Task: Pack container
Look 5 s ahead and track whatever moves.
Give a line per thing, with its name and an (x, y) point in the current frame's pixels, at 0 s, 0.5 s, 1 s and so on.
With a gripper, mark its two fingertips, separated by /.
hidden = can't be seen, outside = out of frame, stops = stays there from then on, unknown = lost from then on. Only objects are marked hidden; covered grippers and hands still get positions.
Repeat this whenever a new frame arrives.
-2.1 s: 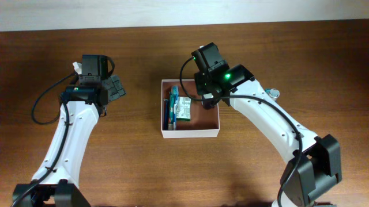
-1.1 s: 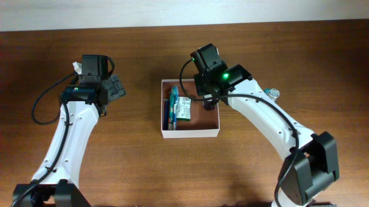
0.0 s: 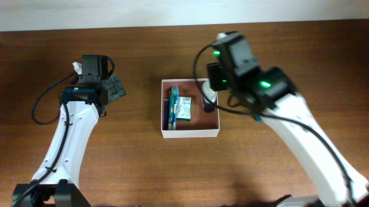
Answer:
robot's right gripper: (217, 70)/(237, 66) (268, 79)/(292, 81) (266, 89)/(288, 91) (264, 92)/(280, 92) (262, 93)/(278, 93) (262, 93)/(279, 93) (264, 96)/(280, 97) (264, 94)/(277, 95) (262, 96)/(277, 96) (265, 98)/(273, 98) (265, 98)/(272, 98)

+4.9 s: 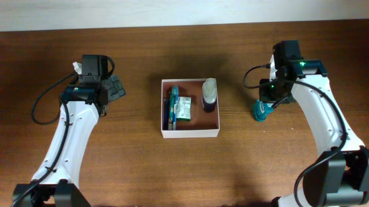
teal mouthwash bottle: (265, 106) (265, 107) (267, 109) (245, 108) (223, 108) (210, 111) (205, 115) (206, 116) (207, 117) (210, 116) (211, 116)
robot's right gripper: (265, 98)/(273, 98) (265, 98)/(273, 98) (268, 101)/(275, 102) (249, 96)/(257, 96) (223, 102)/(231, 101) (210, 105)/(218, 103) (203, 104)/(211, 103) (202, 107)/(209, 105) (204, 108)/(211, 106) (206, 108)/(213, 106) (207, 107)/(214, 106)

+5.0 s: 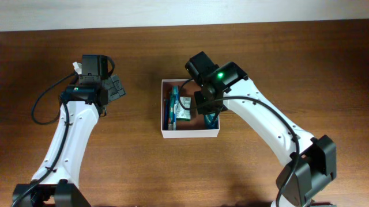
robot's right gripper: (207, 107)/(214, 106) (207, 108)/(214, 106) (206, 108)/(214, 107) (204, 109)/(218, 106) (202, 97)/(221, 94) (228, 83)/(260, 83) (234, 85)/(267, 86) (233, 85)/(267, 85) (243, 82)/(279, 83) (269, 108)/(304, 107) (260, 123)/(288, 120)

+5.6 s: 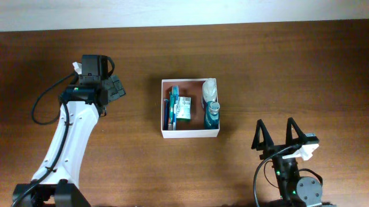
robot's left gripper: (86, 99)/(114, 86) (86, 99)/(114, 86) (86, 99)/(114, 86) (86, 99)/(114, 86) (87, 99)/(114, 87) (66, 101)/(98, 84) (59, 153)/(91, 136) (68, 166)/(98, 150) (75, 135)/(103, 124) (85, 129)/(117, 125) (88, 133)/(120, 130)
robot's right gripper: (260, 120)/(286, 119) (254, 125)/(281, 124) (251, 128)/(280, 124) stops

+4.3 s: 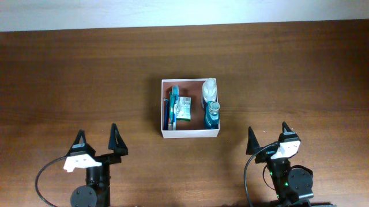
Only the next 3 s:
robot's left gripper: (83, 130)/(114, 124) (90, 133)/(122, 130) stops

